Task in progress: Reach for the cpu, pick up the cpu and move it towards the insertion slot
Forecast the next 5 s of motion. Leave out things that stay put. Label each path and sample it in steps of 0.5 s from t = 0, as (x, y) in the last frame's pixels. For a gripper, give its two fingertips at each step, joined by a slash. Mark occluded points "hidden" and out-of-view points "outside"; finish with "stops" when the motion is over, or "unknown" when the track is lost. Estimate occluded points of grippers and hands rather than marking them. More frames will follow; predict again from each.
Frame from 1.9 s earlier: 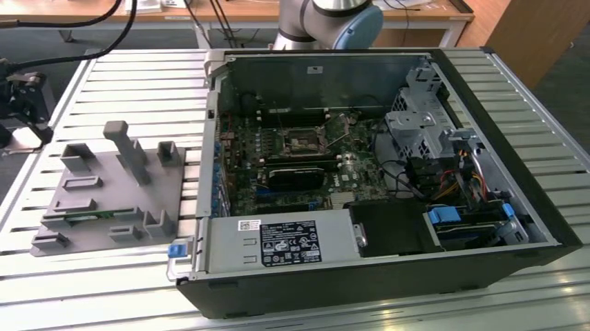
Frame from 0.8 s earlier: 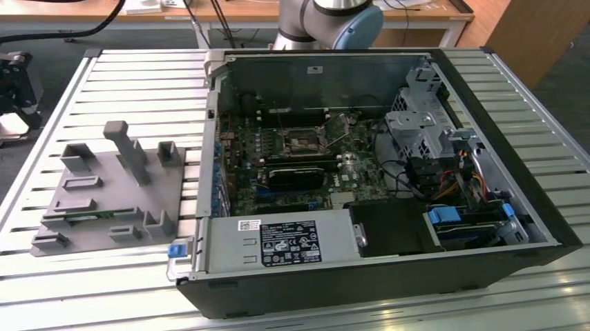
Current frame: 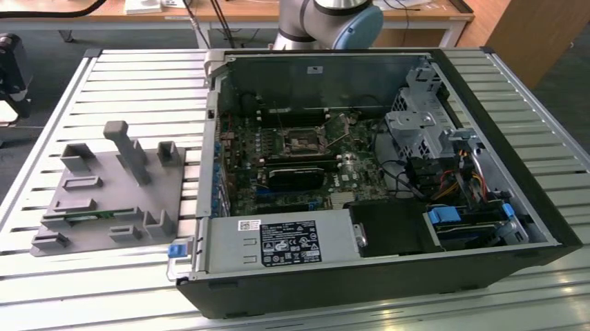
square silver CPU: (0, 114) (0, 106) hidden hidden (0, 90) (7, 89) (21, 89) (37, 89) (55, 88) (71, 87) (86, 87)
gripper: (27, 108)/outside (19, 100)/outside (11, 90)/outside (9, 85)/outside (18, 84)/outside (33, 84)/outside (50, 83)/(8, 85) (67, 83)/(26, 85) (85, 82)/(44, 85) (101, 82)/(61, 84) (117, 82)/(78, 84)

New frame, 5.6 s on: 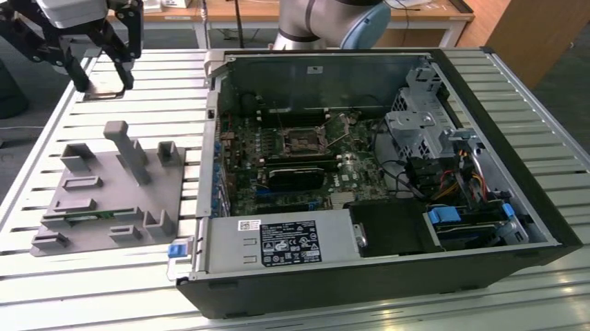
square silver CPU: (104, 85) (115, 84) (125, 82) (136, 81) (147, 79) (164, 77) (179, 76) (193, 74) (207, 73) (219, 71) (228, 68)
gripper: (132, 81)/(93, 83) (142, 79)/(103, 81) (149, 76)/(111, 78) (159, 75)/(122, 77) (172, 74)/(135, 76) (186, 73)/(150, 75) (201, 72)/(166, 74) (216, 71)/(181, 73) (230, 70)/(196, 72) (242, 68)/(208, 70) (248, 65)/(214, 66)

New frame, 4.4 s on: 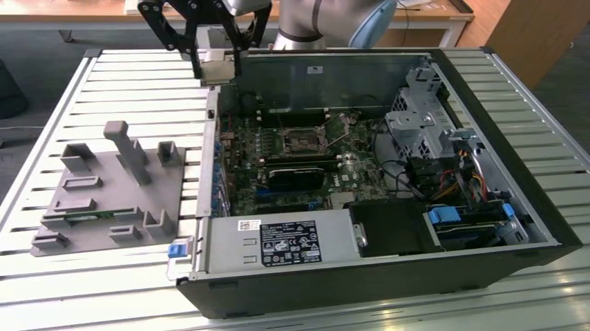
square silver CPU: (218, 72) (226, 68) (234, 65) (242, 63) (250, 61) (258, 60) (267, 59) (276, 57) (282, 55) (288, 52) (292, 48)
gripper: (240, 69)/(206, 71) (247, 65)/(213, 67) (252, 63)/(220, 64) (260, 61)/(228, 62) (268, 59)/(237, 60) (276, 57)/(245, 58) (285, 56)/(255, 57) (294, 54)/(264, 56) (300, 52)/(270, 53) (303, 48)/(274, 49) (307, 45)/(279, 47)

